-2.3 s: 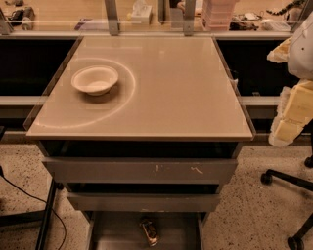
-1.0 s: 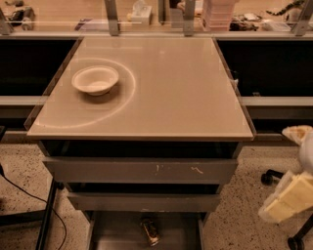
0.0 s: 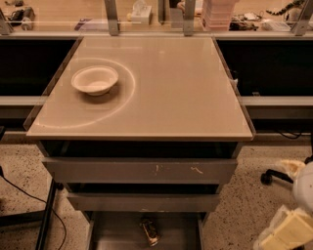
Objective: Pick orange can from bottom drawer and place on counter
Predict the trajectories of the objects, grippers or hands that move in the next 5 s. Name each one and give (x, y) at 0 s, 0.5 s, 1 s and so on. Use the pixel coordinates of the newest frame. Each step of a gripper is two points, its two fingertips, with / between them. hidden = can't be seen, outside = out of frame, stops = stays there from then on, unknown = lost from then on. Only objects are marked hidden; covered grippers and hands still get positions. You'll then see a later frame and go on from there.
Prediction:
robot gripper: (255, 248)/(277, 164) (237, 248)/(250, 204) (211, 248)/(218, 235) (197, 248)/(204, 229) (192, 248)/(203, 229) (194, 248)/(211, 238) (194, 248)/(215, 244) (190, 248)/(212, 239) (186, 248)/(209, 235) (183, 248)/(206, 230) (180, 248)/(203, 227)

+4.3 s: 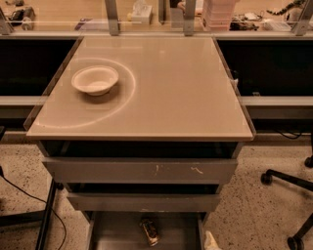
robot gripper: (184, 248)/(207, 231) (181, 248)/(204, 228) (179, 248)/(202, 225) (176, 248)/(200, 228) (165, 248)/(189, 231) (165, 248)/(189, 233) (160, 248)/(184, 231) (155, 248)/(178, 229) (153, 248)/(177, 229) (148, 248)/(173, 228) (141, 248)/(167, 226)

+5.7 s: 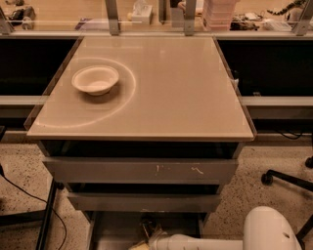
orange can: (150, 232) (145, 233) (143, 233) (147, 231) (161, 221) (170, 214) (170, 214) (170, 225) (171, 236) (171, 226) (171, 226)
robot gripper: (130, 248)/(158, 225) (134, 243)/(153, 228) (136, 241)/(151, 229) (141, 238)/(155, 226) (155, 228)/(168, 217) (164, 222)/(177, 211) (164, 222)/(177, 211) (165, 233)/(179, 223) (166, 245)/(181, 235) (167, 235)/(180, 223) (167, 234)/(180, 221)

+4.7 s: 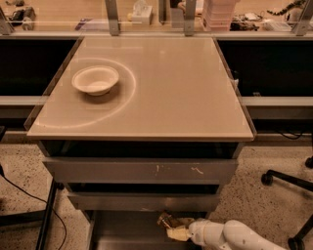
orange can: (171, 223) (171, 227) (172, 229) (170, 222) (161, 204) (164, 198) (163, 196) (154, 175) (149, 161) (149, 156) (153, 162)
robot gripper: (167, 231)/(179, 219) (167, 235)/(180, 223) (168, 238)/(180, 224) (165, 232)/(178, 217) (155, 214)/(170, 197) (158, 209)/(172, 192) (157, 208)/(171, 189) (148, 187)/(163, 166) (143, 173)/(159, 150) (141, 168)/(158, 145) (145, 174)/(163, 151)

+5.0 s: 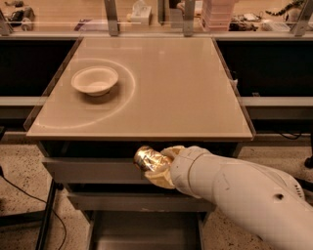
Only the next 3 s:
orange can: (153, 162) (152, 147) (146, 129) (144, 113) (148, 102) (149, 100) (150, 96)
robot gripper: (145, 174)/(163, 151) (144, 163)/(163, 135) (140, 146)/(158, 115) (139, 129)/(156, 98) (144, 115)/(160, 87) (145, 114)/(161, 86) (146, 110)/(161, 83)

